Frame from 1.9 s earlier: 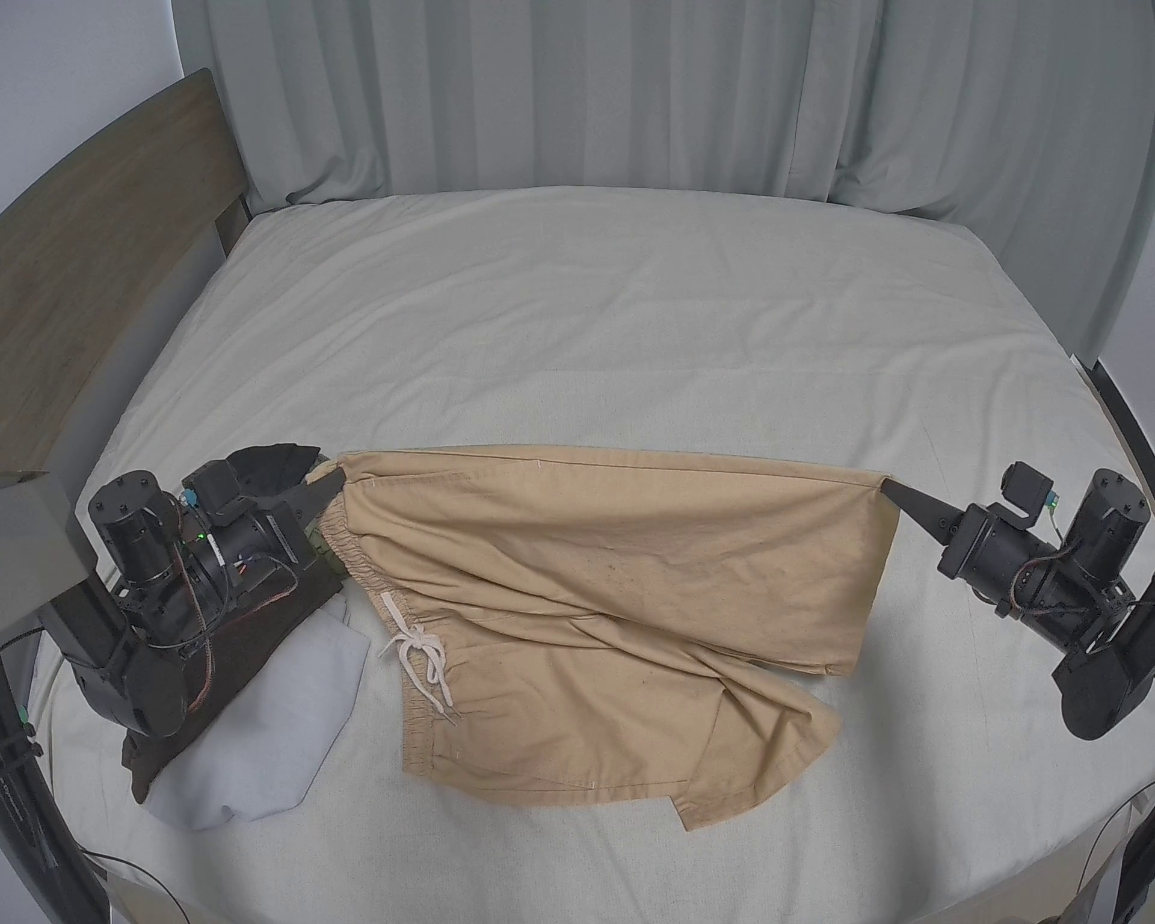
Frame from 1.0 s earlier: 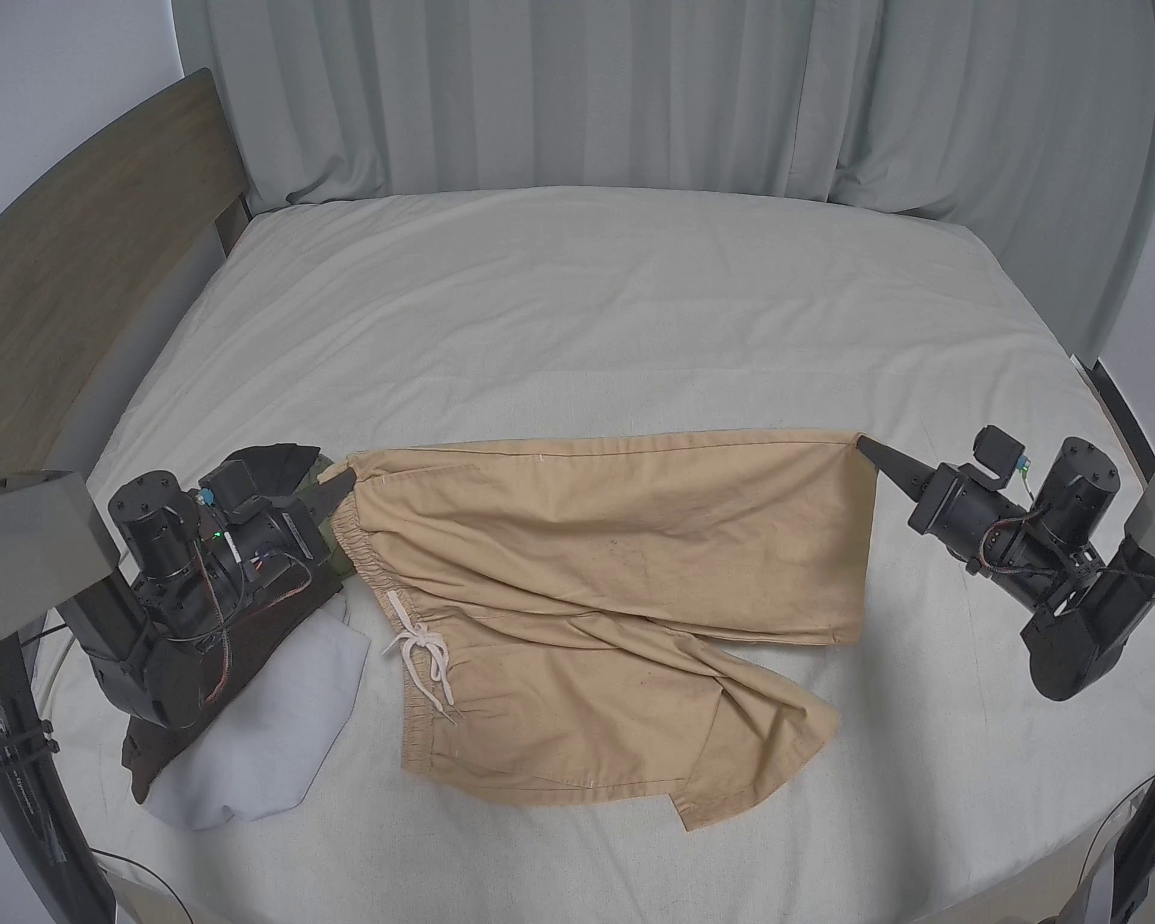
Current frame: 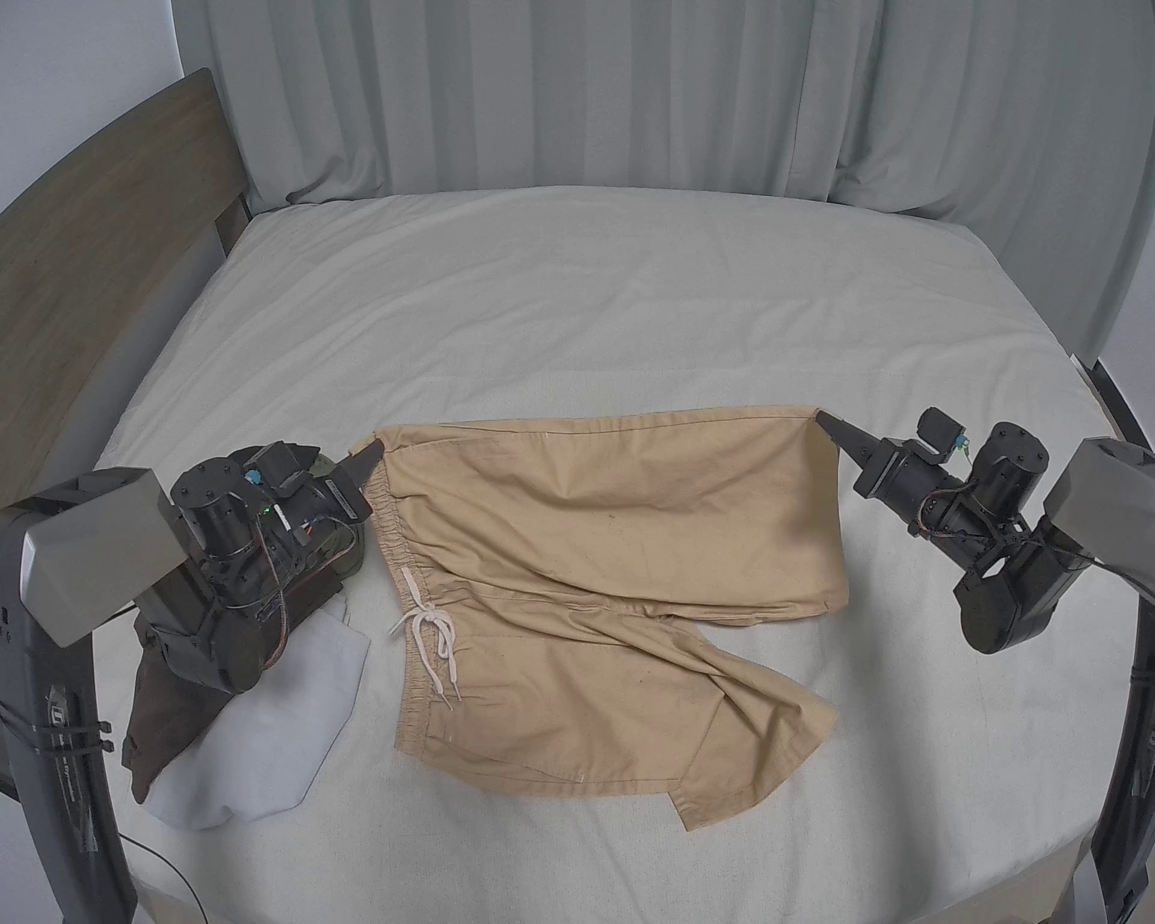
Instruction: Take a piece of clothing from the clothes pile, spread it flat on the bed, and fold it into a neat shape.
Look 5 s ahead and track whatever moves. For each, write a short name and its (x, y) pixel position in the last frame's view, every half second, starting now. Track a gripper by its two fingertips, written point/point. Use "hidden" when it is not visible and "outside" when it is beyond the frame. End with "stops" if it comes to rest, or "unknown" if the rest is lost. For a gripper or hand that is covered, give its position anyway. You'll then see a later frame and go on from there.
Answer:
tan drawstring shorts: (603, 597) (601, 599) (600, 601) (598, 608) (594, 623) stops
robot's left gripper: (378, 449)/(381, 448) (383, 451)/(386, 451) (389, 450)/(392, 449) (380, 460)/(429, 446) (381, 494)/(434, 479) (345, 515)/(394, 510) (336, 536)/(389, 564) (340, 577)/(391, 613) (346, 596)/(399, 635) (355, 622)/(406, 660) (360, 652)/(412, 690)
robot's right gripper: (821, 414)/(823, 414) (809, 415)/(810, 416) (803, 420)/(805, 420) (788, 438)/(820, 443) (804, 502)/(844, 509) (830, 559)/(870, 555) (832, 599)/(872, 589) (824, 627)/(866, 613) (819, 654)/(861, 638) (809, 675)/(853, 662) (796, 706)/(842, 697)

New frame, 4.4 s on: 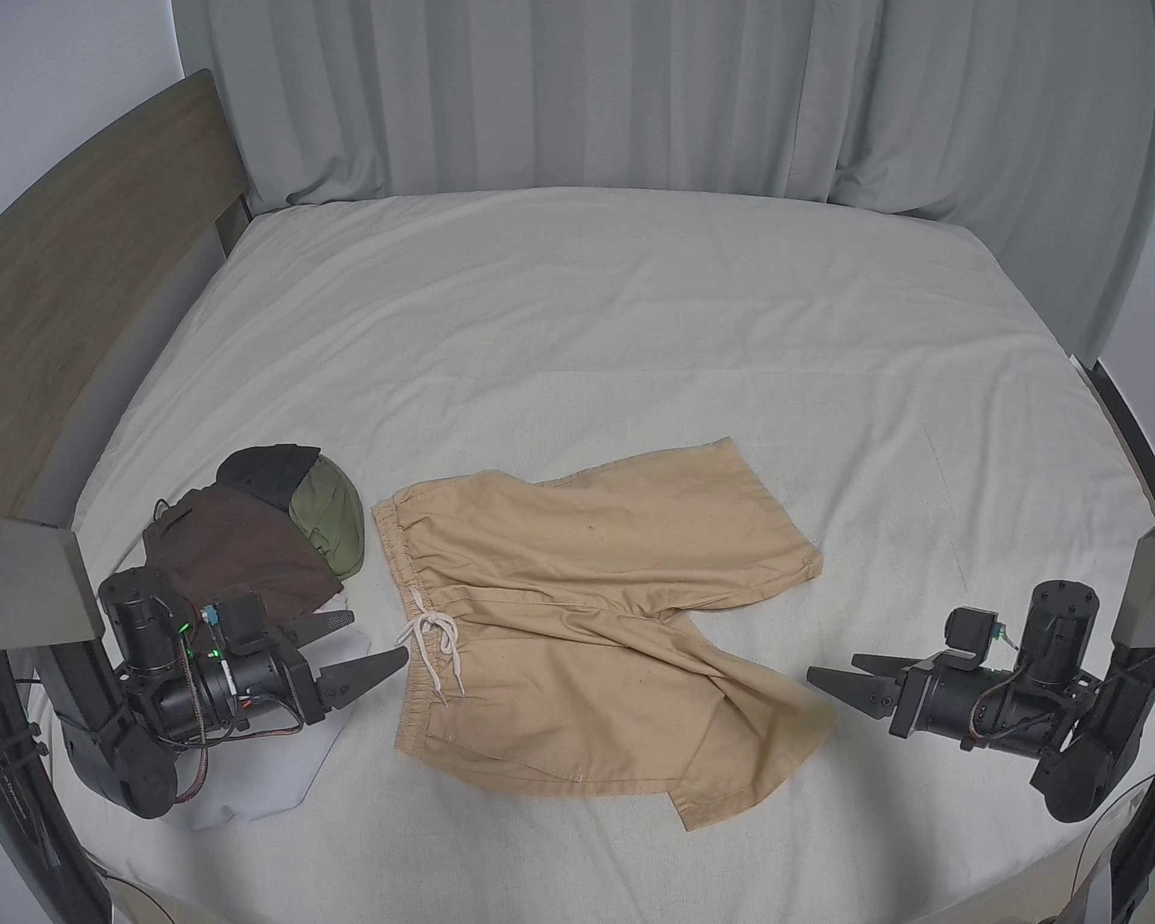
robot's left gripper: (353, 618)/(405, 655) (359, 647)/(411, 685) (362, 661)/(414, 698) (364, 663)/(415, 700) stops
robot's right gripper: (811, 669)/(855, 656) (798, 700)/(844, 689) (800, 718)/(846, 716) (797, 689)/(829, 725) (804, 690)/(815, 705) (813, 675)/(815, 677) (816, 655)/(817, 657) (818, 642)/(820, 643) (816, 629)/(818, 629) stops

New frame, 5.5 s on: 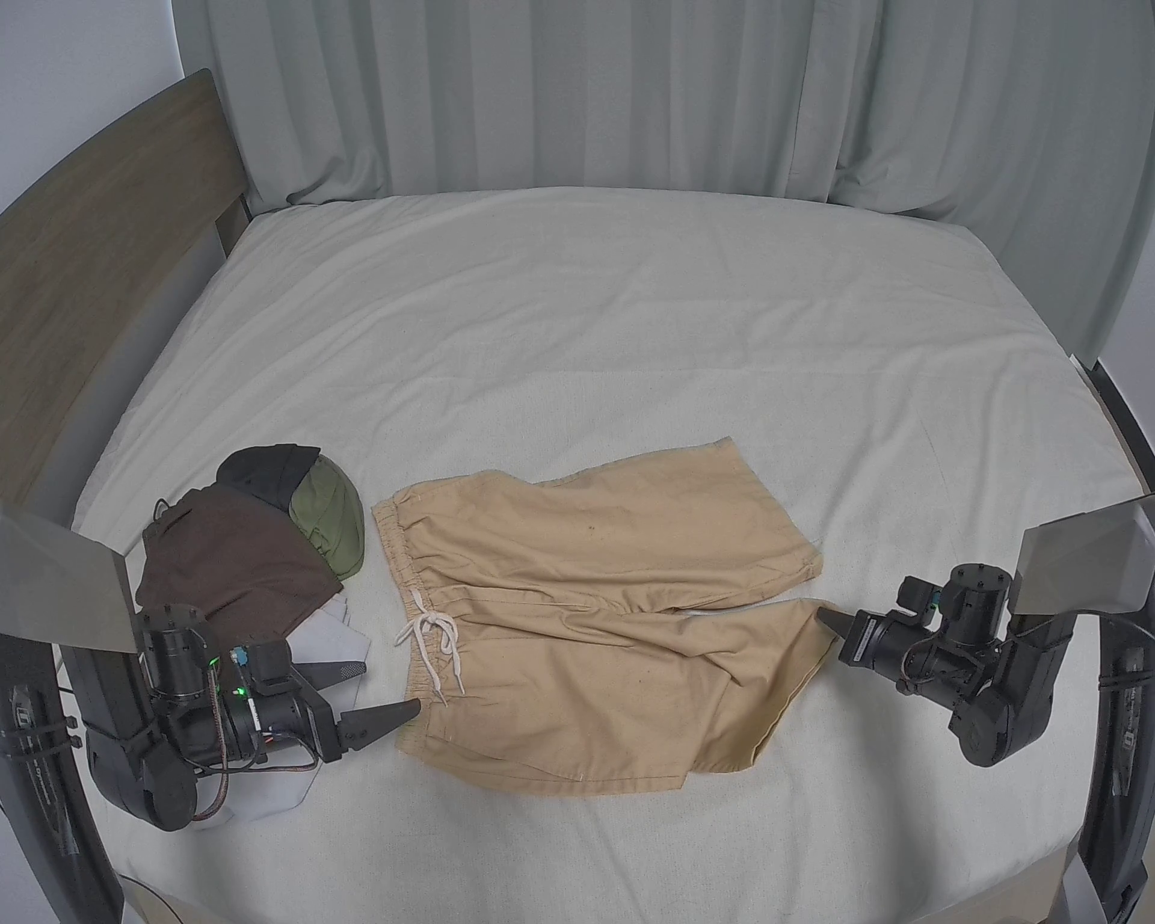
robot's left gripper: (366, 669)/(418, 706) (366, 669)/(418, 707) (367, 671)/(418, 708) (368, 672)/(419, 709) (371, 682)/(421, 717) (386, 712)/(436, 726) (397, 726)/(449, 738) (417, 738)/(444, 744) (428, 738)/(433, 739) stops
robot's right gripper: (821, 608)/(823, 609) (820, 597)/(822, 597) (798, 598)/(848, 606) (801, 651)/(854, 644) (790, 695)/(845, 682) (788, 698)/(843, 685) (787, 697)/(842, 684) (787, 697)/(842, 684) (772, 728)/(826, 711) (747, 770)/(802, 748) (748, 773)/(792, 756)

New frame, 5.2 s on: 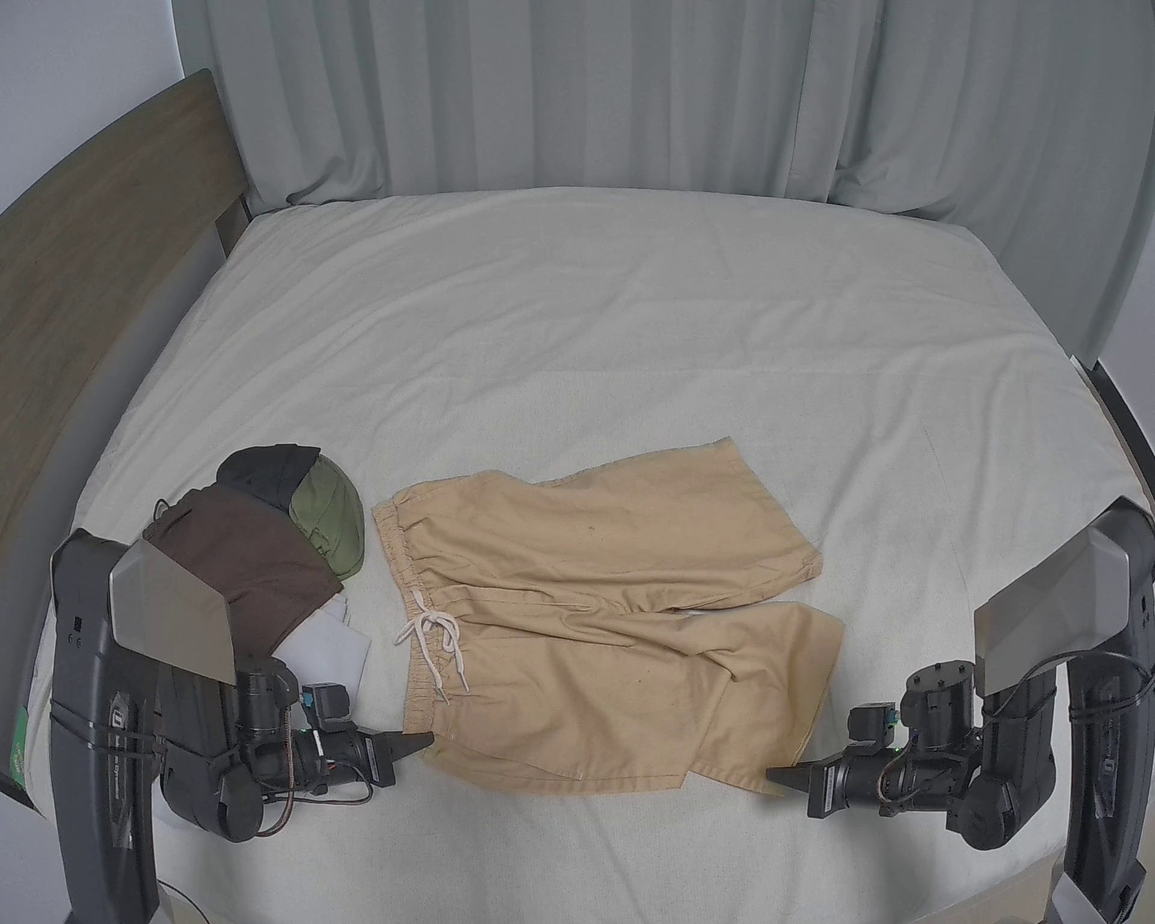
tan drawstring shorts: (605, 623) (606, 627) (606, 638) (606, 644) stops
robot's left gripper: (428, 738)/(432, 739) (423, 743)/(427, 745) (402, 757)/(406, 759) (394, 766)/(398, 768) (392, 775)/(396, 777) (393, 781)/(400, 785) (375, 754)/(420, 780) (373, 716)/(417, 742) (372, 705)/(417, 730) stops
robot's right gripper: (768, 769)/(775, 766) (789, 781)/(791, 780) (815, 797)/(818, 796) (825, 796)/(828, 795) (830, 811)/(832, 810) (826, 797)/(837, 792) (803, 782)/(855, 760) (810, 668)/(856, 668) (804, 624)/(845, 640) (801, 602)/(839, 622) (817, 582)/(855, 602)

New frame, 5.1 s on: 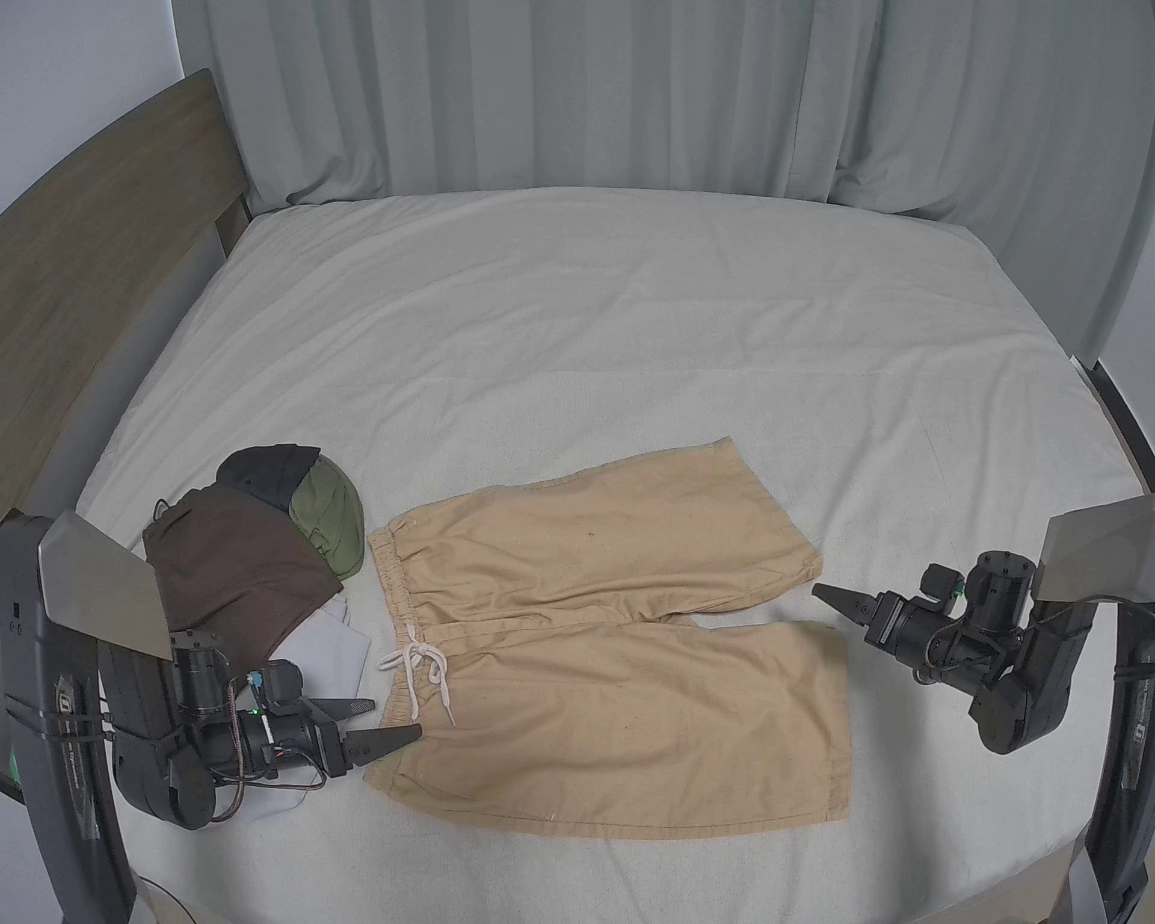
robot's left gripper: (375, 707)/(419, 733) (375, 707)/(420, 733) (375, 707)/(420, 733) (377, 708)/(421, 735) (377, 708)/(421, 734) (375, 704)/(420, 730) (375, 704)/(419, 730) (369, 725)/(414, 751) (369, 761)/(414, 790) (378, 763)/(412, 784) (394, 773)/(397, 775)
robot's right gripper: (817, 586)/(856, 607) (809, 612)/(843, 642) (815, 591)/(837, 627) (831, 604)/(832, 606) (838, 592)/(840, 594) (847, 589)/(848, 591) (827, 595)/(857, 617) (821, 646)/(864, 638) (815, 648)/(857, 634) (815, 649)/(857, 635) (816, 726)/(860, 697)

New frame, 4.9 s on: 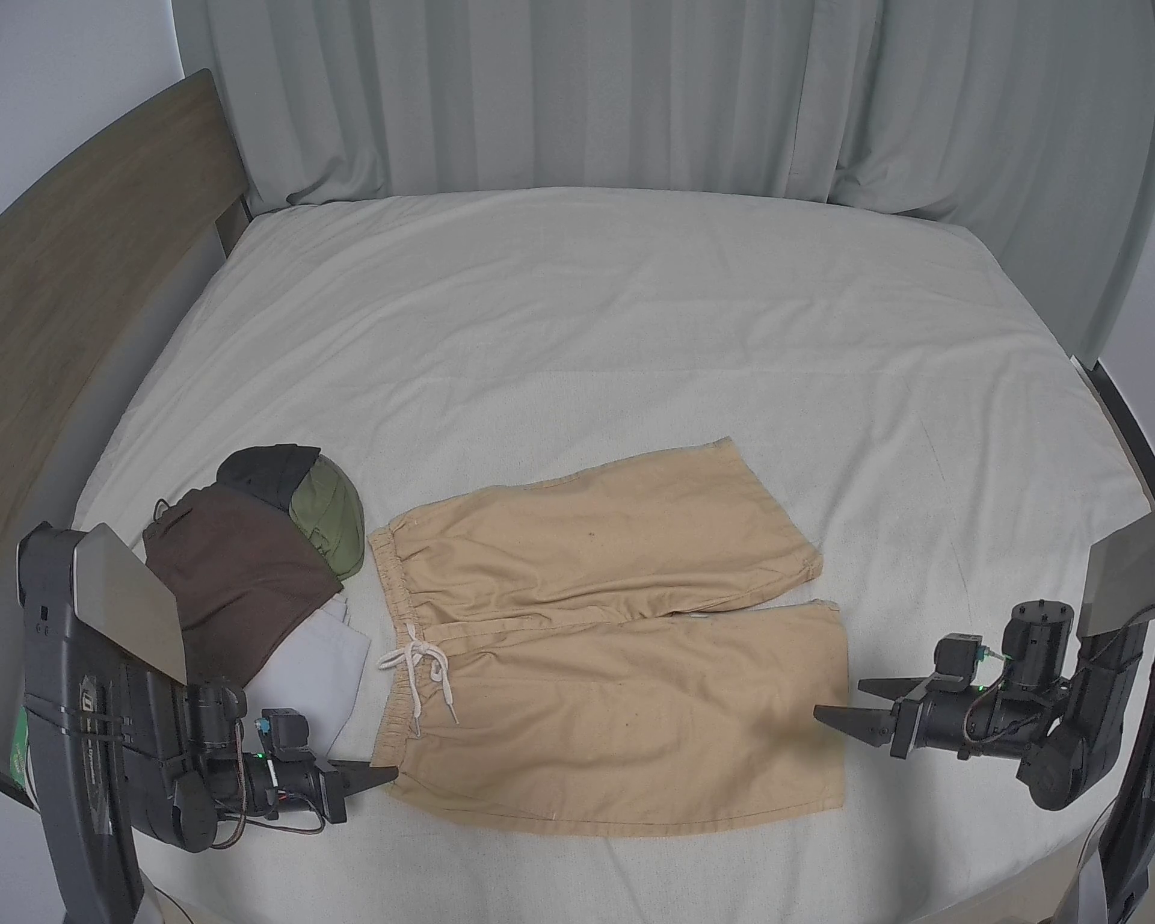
robot's left gripper: (393, 772)/(397, 775) (394, 773)/(398, 775) (394, 773)/(398, 776) (395, 773)/(398, 776) (395, 773)/(398, 776) (395, 773)/(398, 776) (396, 771)/(400, 773) (395, 788)/(398, 791) (386, 798)/(388, 801) (390, 795)/(392, 798) (396, 764)/(398, 766)
robot's right gripper: (817, 709)/(861, 682) (814, 788)/(859, 758) (804, 811)/(847, 785) (796, 814)/(831, 790) (804, 806)/(834, 780) (814, 795)/(826, 785) (822, 787)/(824, 786) (824, 797)/(826, 796) (826, 796)/(828, 794) (827, 784)/(829, 782) (828, 754)/(830, 752)

